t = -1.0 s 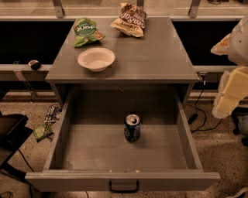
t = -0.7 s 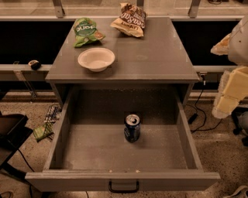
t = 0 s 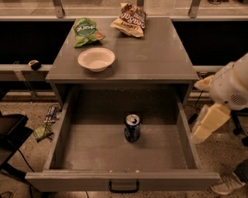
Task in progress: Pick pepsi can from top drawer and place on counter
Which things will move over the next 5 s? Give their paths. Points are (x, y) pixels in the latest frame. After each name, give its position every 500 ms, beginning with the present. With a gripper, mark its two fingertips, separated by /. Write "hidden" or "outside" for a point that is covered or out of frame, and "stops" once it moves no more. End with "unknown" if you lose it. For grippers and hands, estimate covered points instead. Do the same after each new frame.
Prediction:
blue pepsi can: (132, 128) (132, 128) (132, 128) (132, 128) (132, 128) (132, 128) (132, 128) (130, 128) (124, 129) (130, 126) (148, 116)
robot gripper: (195, 140)/(195, 85) (170, 155)/(178, 108) (165, 157)/(176, 113) (161, 156)/(172, 113) (148, 152)/(160, 115) (141, 147)/(152, 113) (134, 142)/(146, 108) (123, 137)/(132, 112) (114, 131)/(118, 115) (121, 127)/(125, 111) (136, 116)/(141, 99)

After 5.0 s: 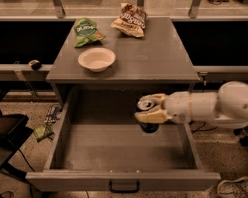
blue pepsi can: (148, 116) (163, 87) (166, 67) (163, 50) (157, 43) (151, 46) (150, 46) (151, 46) (153, 44) stops
robot gripper: (136, 116)/(141, 99) (152, 83)/(157, 69) (156, 60)/(161, 50) (153, 42)/(160, 35) (148, 36)/(154, 29) (142, 40)/(148, 31) (141, 40)/(147, 32) (140, 43)/(151, 31) (139, 49)/(161, 29) (140, 45)/(163, 23) (148, 35)/(173, 10)

